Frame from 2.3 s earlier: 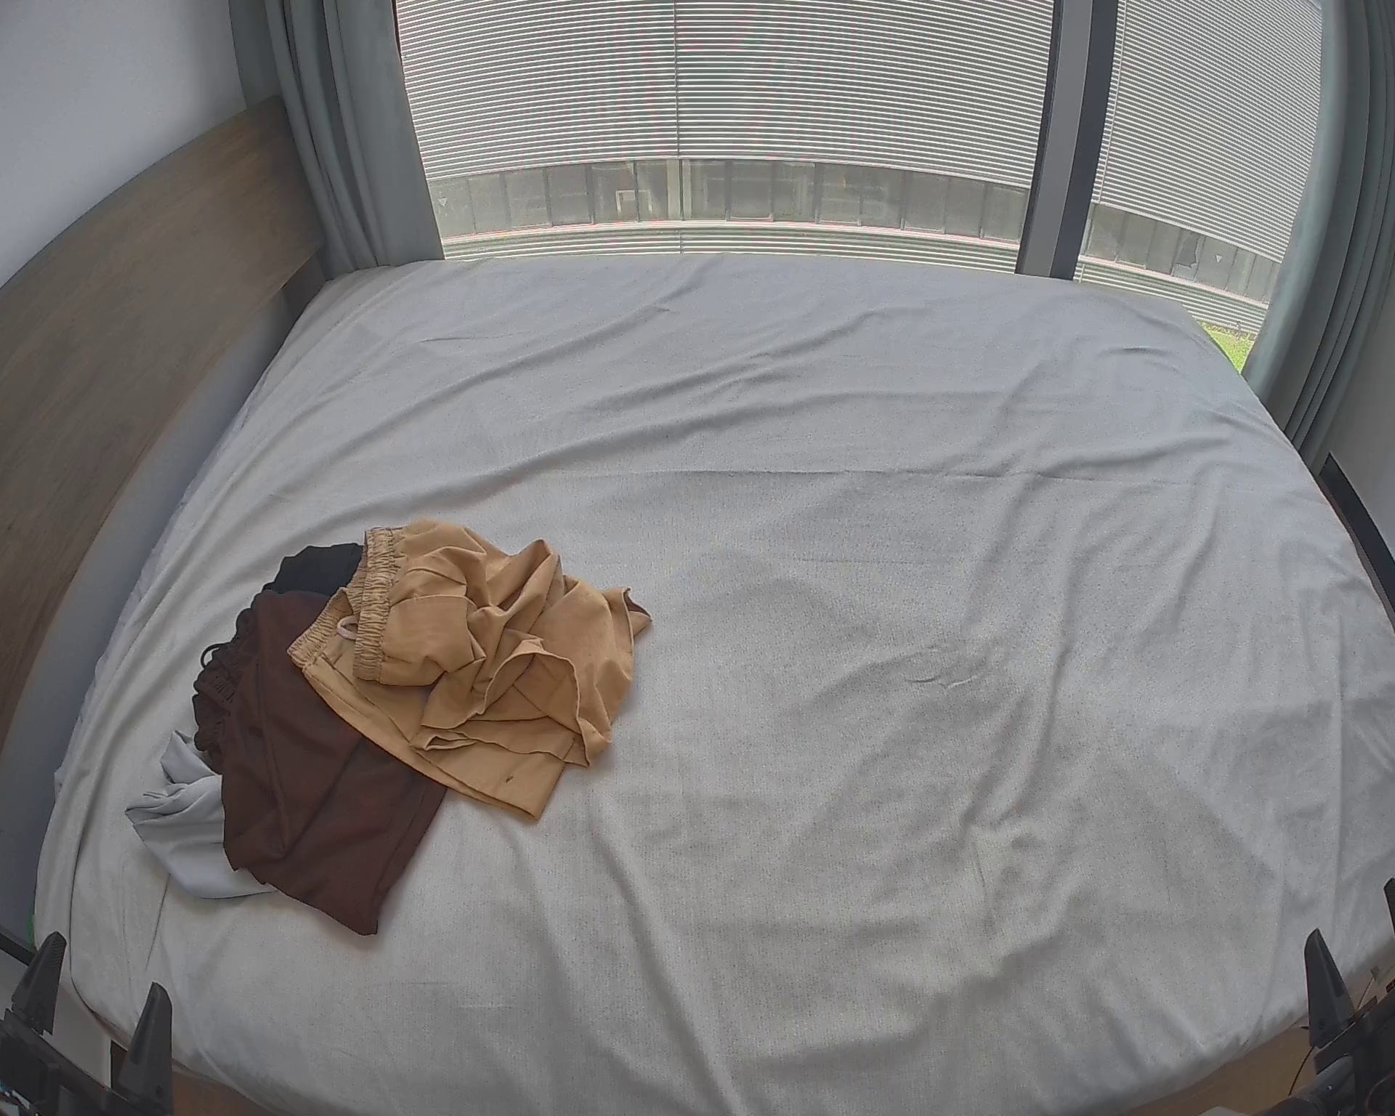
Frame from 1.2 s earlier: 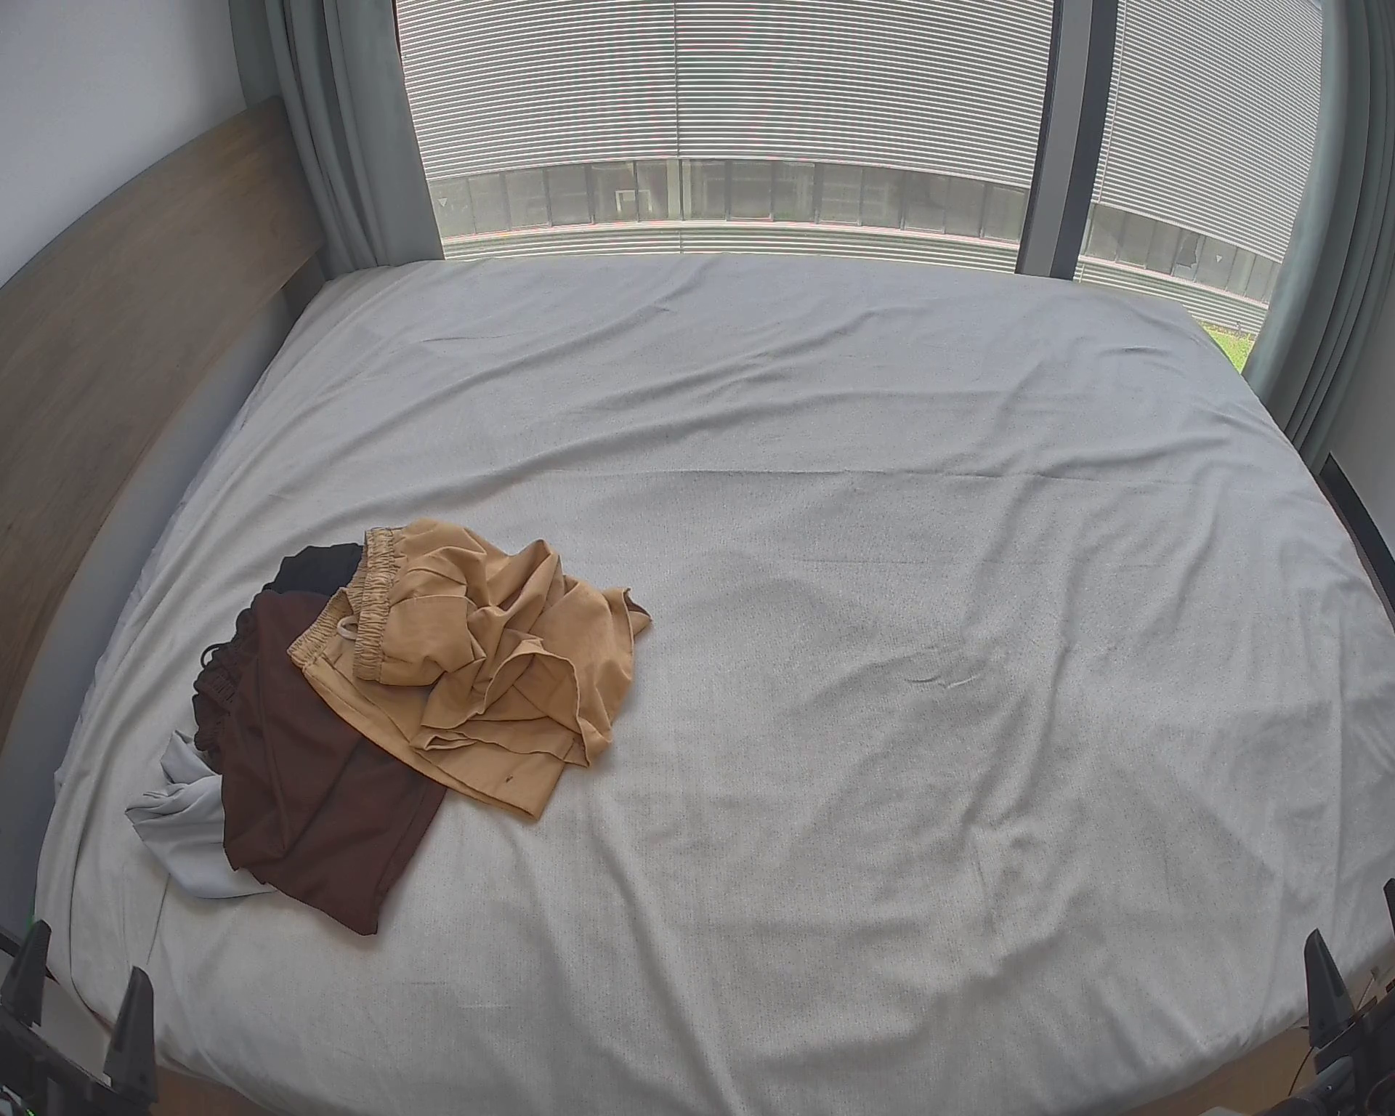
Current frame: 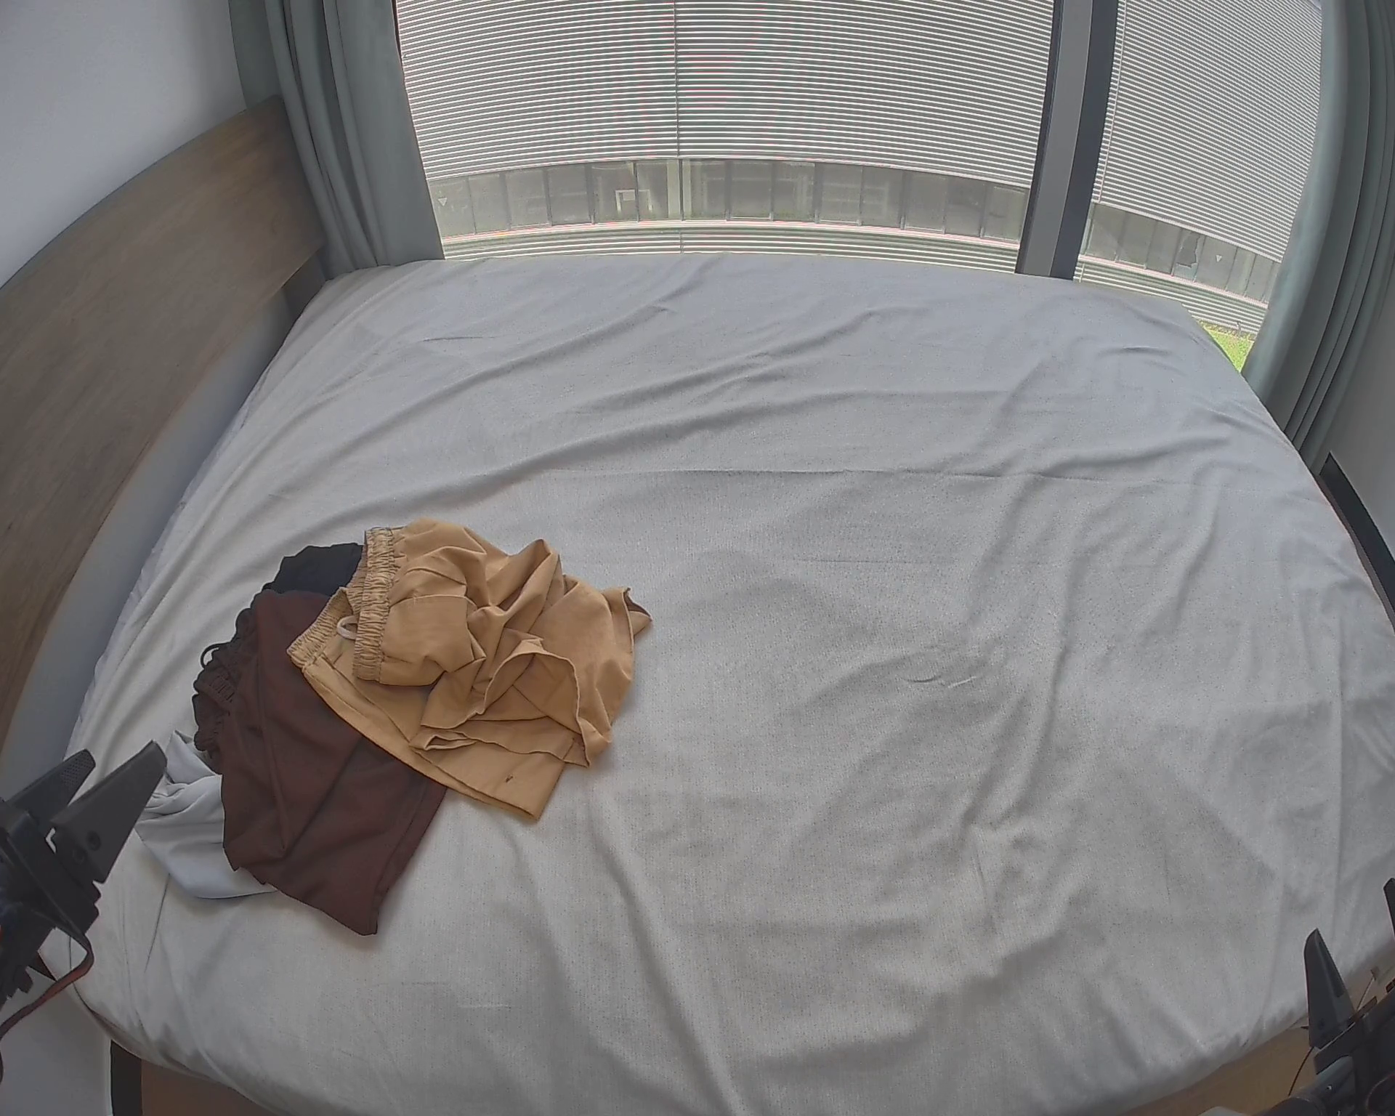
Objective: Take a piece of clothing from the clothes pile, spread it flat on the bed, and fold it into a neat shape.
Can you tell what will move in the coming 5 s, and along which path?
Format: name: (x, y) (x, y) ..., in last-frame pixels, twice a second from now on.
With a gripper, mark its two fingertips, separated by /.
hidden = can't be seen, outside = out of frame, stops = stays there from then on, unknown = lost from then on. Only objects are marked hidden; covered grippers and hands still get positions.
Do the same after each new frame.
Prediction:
robot's left gripper: (88, 754)/(153, 751) (139, 698)/(213, 675) (187, 672)/(259, 638) (220, 637)/(291, 595) (257, 606)/(324, 569) (296, 611)/(361, 574) (316, 610)/(379, 572) (334, 601)/(396, 566) (351, 606)/(412, 573) (384, 598)/(444, 558) (404, 594)/(463, 553)

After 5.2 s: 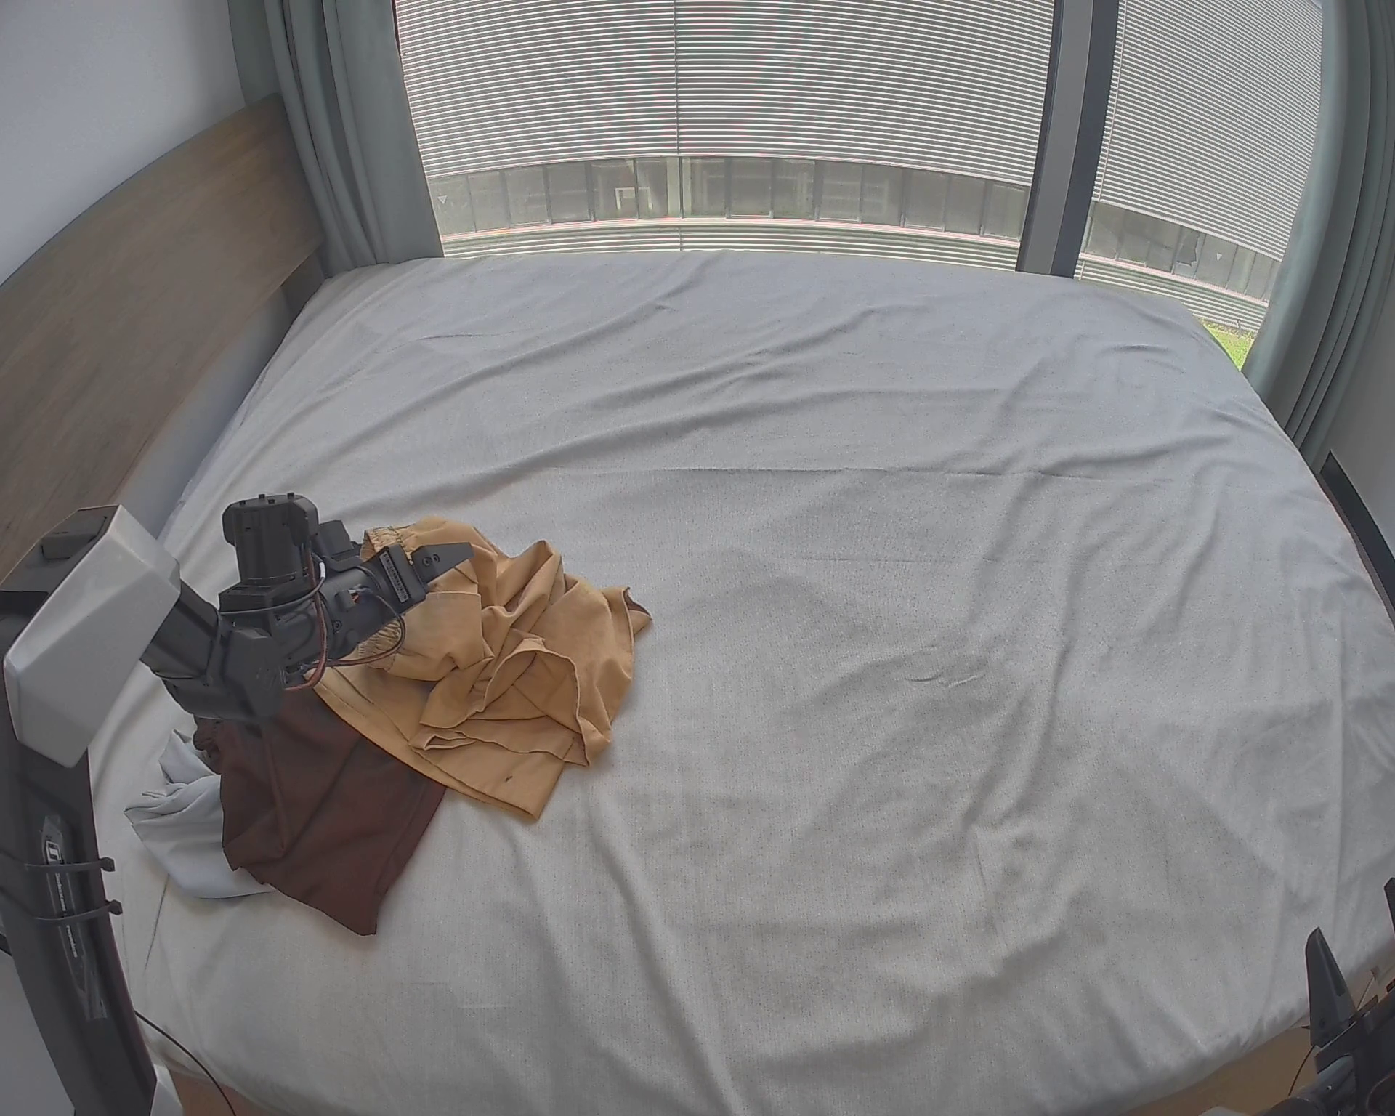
tan drawstring shorts: (482, 658) (482, 658) (482, 658) (485, 658) (490, 658) (493, 656) (496, 652) (512, 648) (574, 640) (626, 626) (705, 625)
robot's left gripper: (408, 590)/(467, 550) (409, 586)/(468, 547) (435, 577)/(439, 575) (424, 565)/(427, 561) (399, 576)/(401, 571) (402, 580)/(403, 575) (460, 534)/(461, 528) (527, 486)/(528, 479) (599, 448)/(601, 441) (650, 395)/(651, 387) (726, 329)/(726, 319)

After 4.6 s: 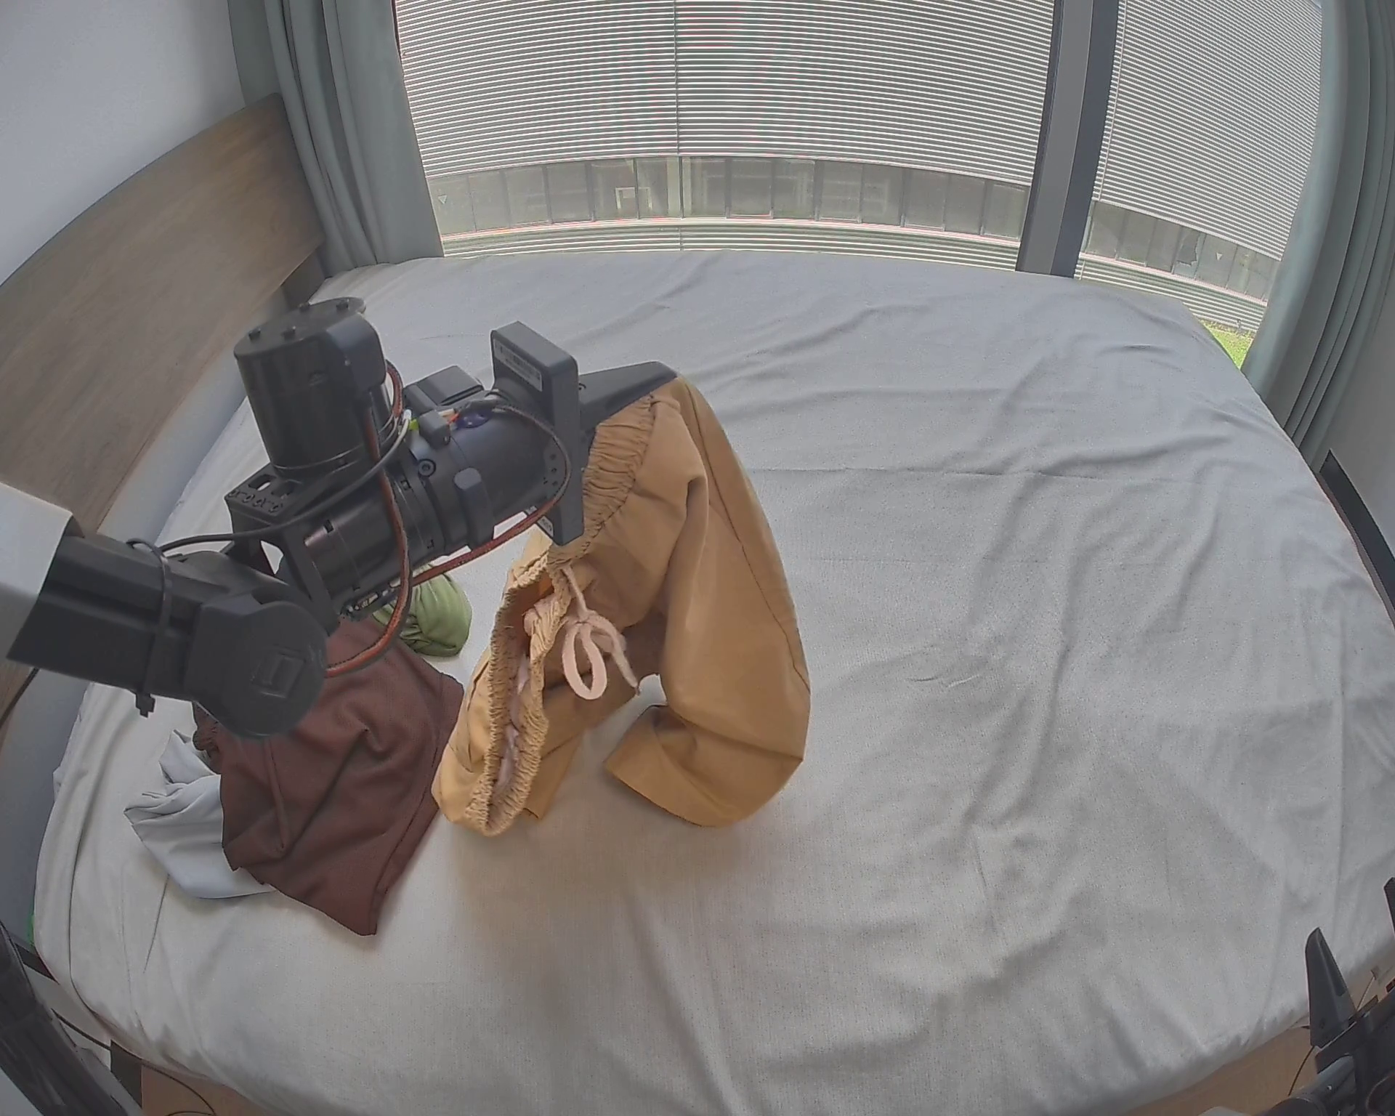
tan drawstring shorts: (636, 623) (720, 628) (799, 627) (863, 618) (849, 622) (835, 626) (786, 657) (746, 668) (736, 686) (744, 704) (748, 717)
robot's left gripper: (665, 379)/(666, 370) (742, 318)/(742, 308) (836, 300)/(836, 289) (920, 241)/(918, 229) (1006, 172)/(1002, 160) (806, 321)/(804, 310) (688, 394)/(688, 385) (575, 433)/(574, 424) (541, 514)/(543, 507) (513, 571)/(515, 566) (519, 619)/(521, 615)

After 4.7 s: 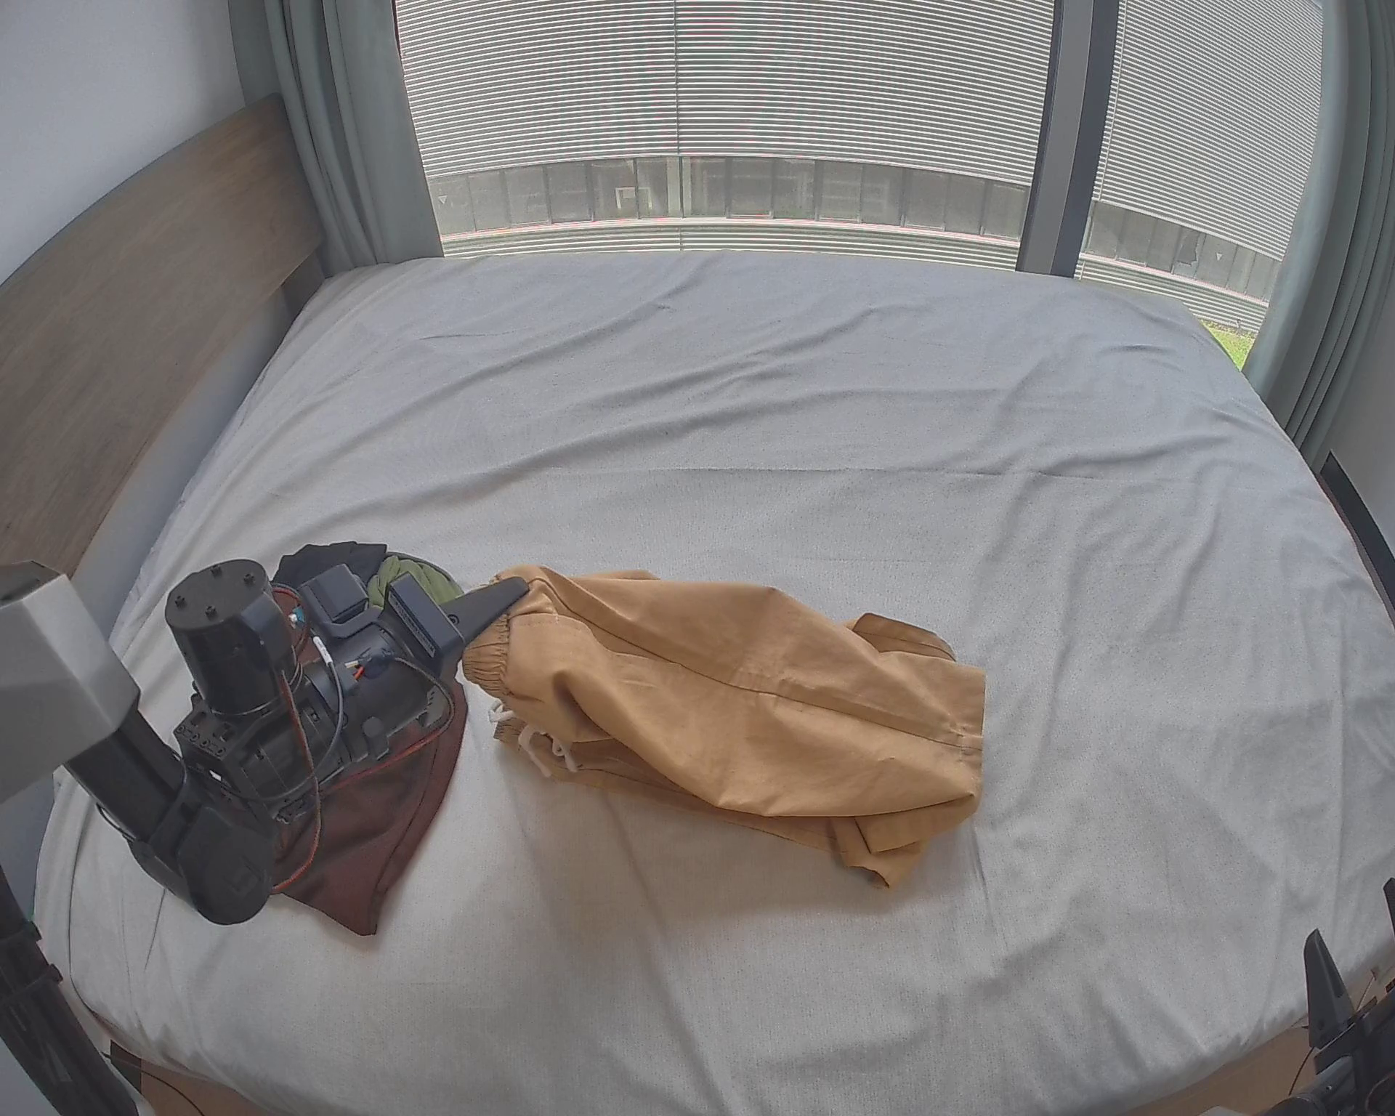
robot's left gripper: (518, 589)/(520, 584) (521, 635)/(524, 631) (517, 636)/(519, 632) (514, 612)/(516, 609) (508, 587)/(511, 584) (508, 586)/(511, 582) (511, 589)/(513, 585) (512, 589)/(514, 585) (511, 588)/(513, 584) (510, 583)/(512, 579) (509, 577)/(511, 573)
robot's right gripper: (1319, 927)/(1391, 879) (1386, 865)/outside (1353, 647)/(1369, 644) (1169, 520)/(1214, 546) (1068, 632)/(1118, 658) (1005, 668)/(1053, 695) (961, 698)/(1007, 730) (925, 712)/(970, 744) (906, 699)/(946, 732) (901, 701)/(935, 728) (925, 717)/(927, 718)

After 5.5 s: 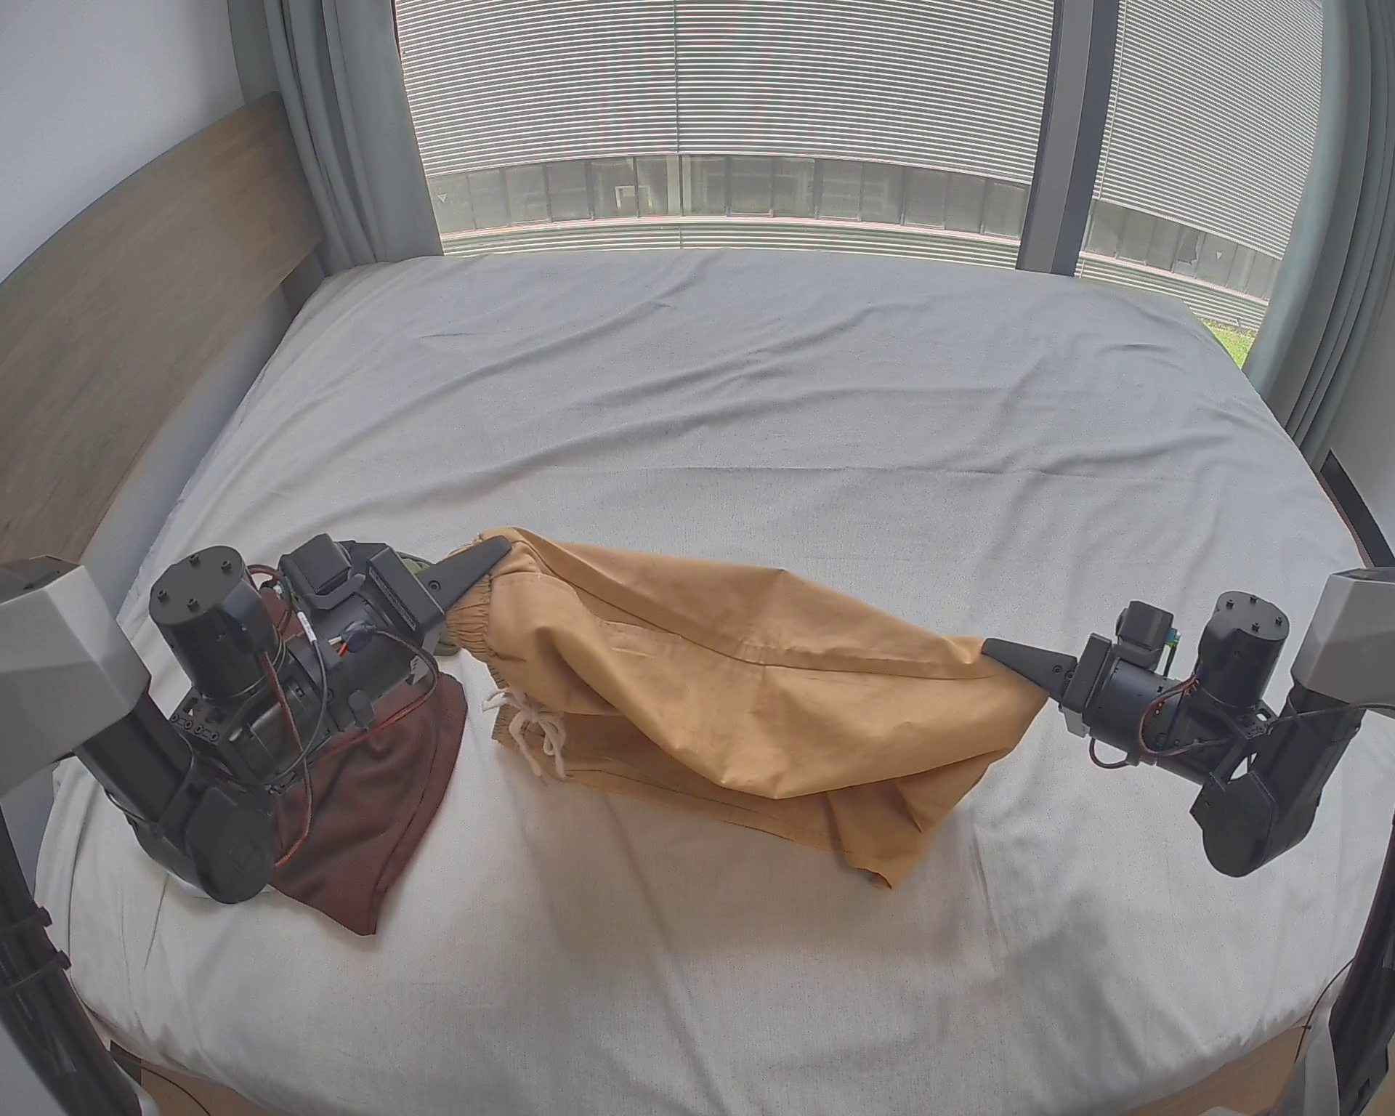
tan drawstring shorts: (745, 691) (744, 684) (742, 678) (739, 670) (733, 662) (728, 656) (733, 656) (738, 652) (741, 636) stops
robot's left gripper: (500, 547)/(502, 543) (496, 533)/(497, 529) (493, 527)/(495, 523) (479, 498)/(480, 494) (445, 494)/(447, 489) (423, 483)/(424, 478) (437, 524)/(440, 520) (446, 519)/(448, 516) (462, 491)/(464, 488) (475, 479)/(477, 476) (487, 479)/(489, 475)
robot's right gripper: (987, 642)/(988, 644) (995, 654)/(996, 656) (995, 662)/(997, 663) (1039, 586)/(1039, 587) (1065, 549)/(1065, 550) (1064, 546)/(1065, 547) (1080, 515)/(1081, 517) (1090, 497)/(1090, 499) (1076, 458)/(1077, 460) (1044, 465)/(1044, 467) (1028, 462)/(1028, 464)

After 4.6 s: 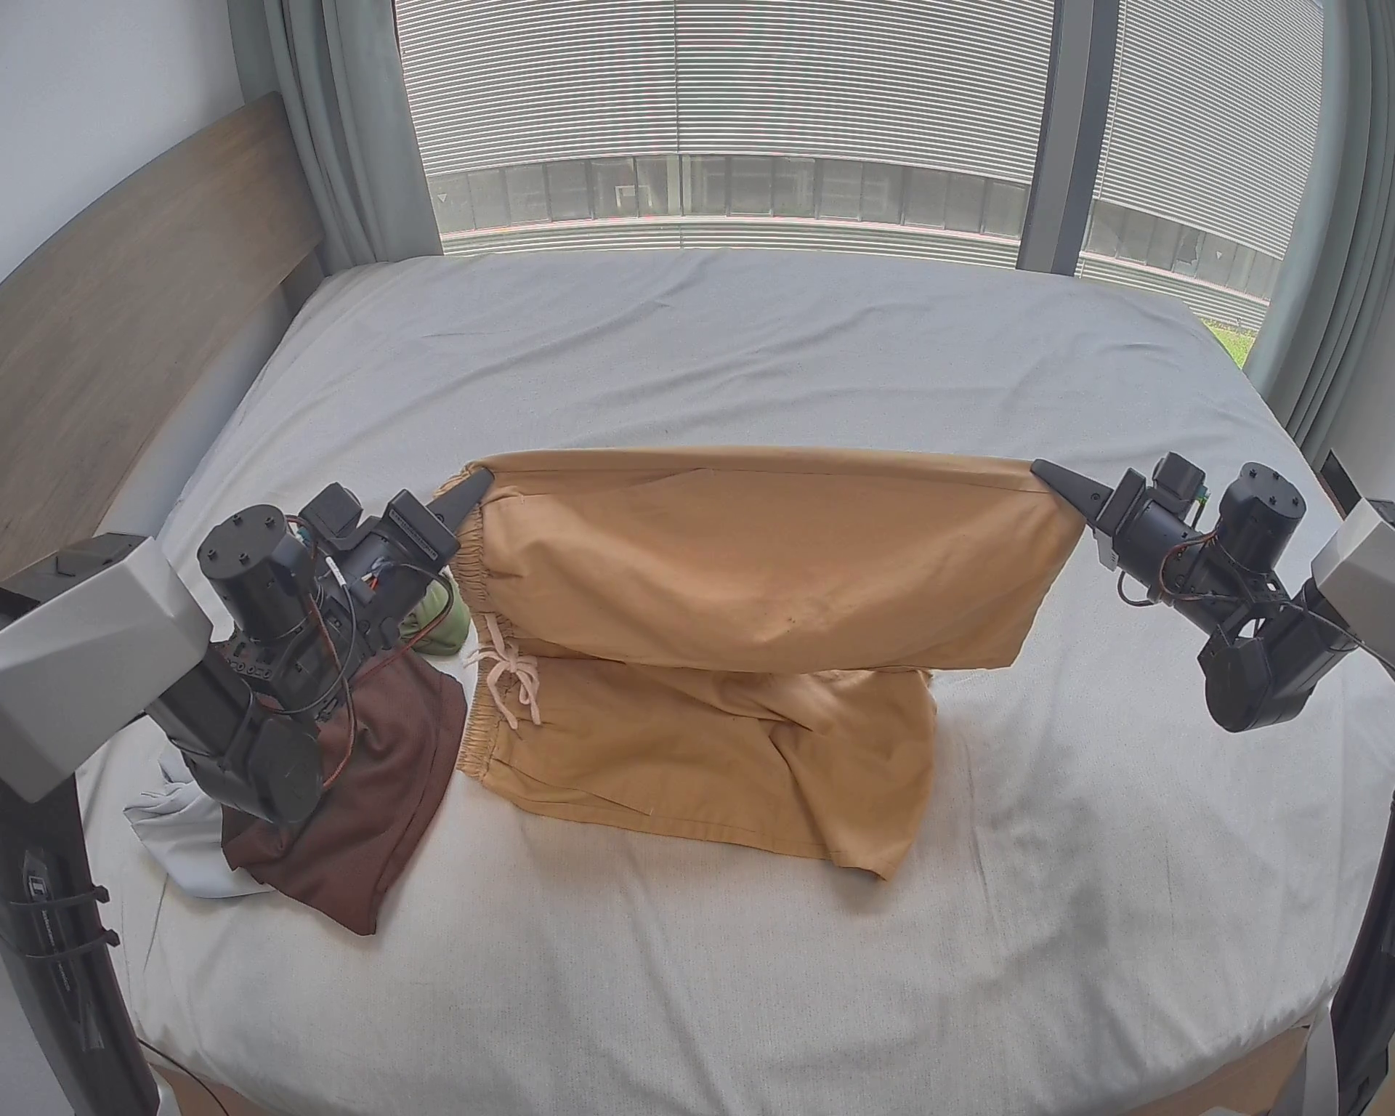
tan drawstring shorts: (741, 634) (739, 636) (737, 639) (736, 633) (735, 627) (717, 650) (713, 671) stops
robot's left gripper: (477, 477)/(480, 474) (486, 479)/(488, 475) (489, 476)/(491, 473) (497, 457)/(499, 453) (507, 459)/(509, 455) (483, 466)/(509, 409) (469, 507)/(503, 437) (428, 564)/(477, 500) (413, 624)/(462, 564) (429, 688)/(485, 643) (435, 747)/(496, 710)
robot's right gripper: (1042, 462)/(1043, 464) (1022, 459)/(1023, 461) (1009, 458)/(1010, 461) (996, 435)/(996, 437) (984, 430)/(985, 432) (975, 378)/(992, 414) (980, 417)/(1002, 459) (987, 494)/(1013, 536) (968, 575)/(998, 614) (933, 700)/(973, 730) (924, 712)/(965, 741)

